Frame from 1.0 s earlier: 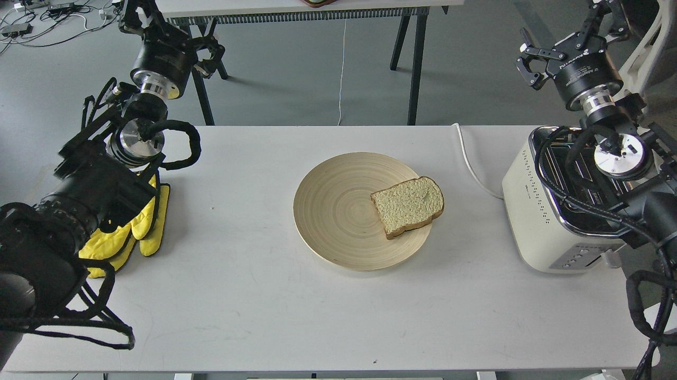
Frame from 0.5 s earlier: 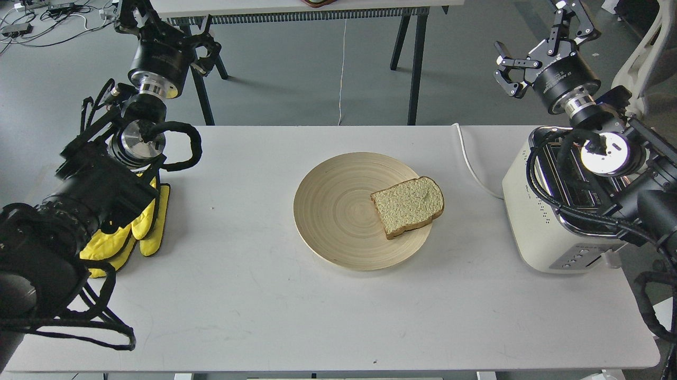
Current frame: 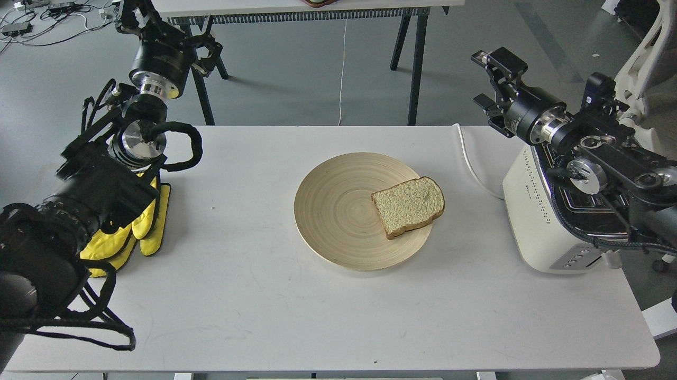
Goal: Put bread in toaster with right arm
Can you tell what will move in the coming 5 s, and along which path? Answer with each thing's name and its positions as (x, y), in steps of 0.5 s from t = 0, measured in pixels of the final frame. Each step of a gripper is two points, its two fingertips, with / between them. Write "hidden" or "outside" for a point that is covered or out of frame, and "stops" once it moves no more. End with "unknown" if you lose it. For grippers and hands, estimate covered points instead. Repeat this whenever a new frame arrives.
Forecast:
slice of bread: (407, 206) (407, 206) (407, 206) (407, 206) (402, 205) (415, 180) (504, 78) (594, 90) (602, 144) (590, 160) (569, 174)
robot's right gripper: (474, 64)/(478, 101) (449, 142)/(470, 164) (436, 174)/(457, 191) (427, 189)/(442, 199) (432, 194)/(433, 196) (443, 161)/(443, 161) (547, 48)/(548, 49) (636, 84)/(636, 84) (637, 126)/(637, 126) (608, 138)/(627, 141) (564, 63)/(597, 85)

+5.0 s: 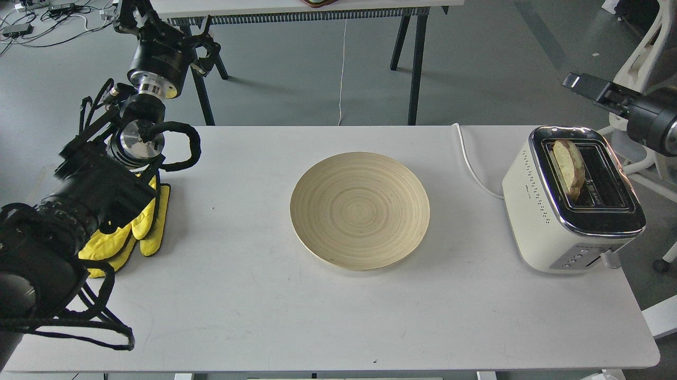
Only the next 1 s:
robot's right gripper: (565, 65)/(598, 86) outside/(482, 8) outside

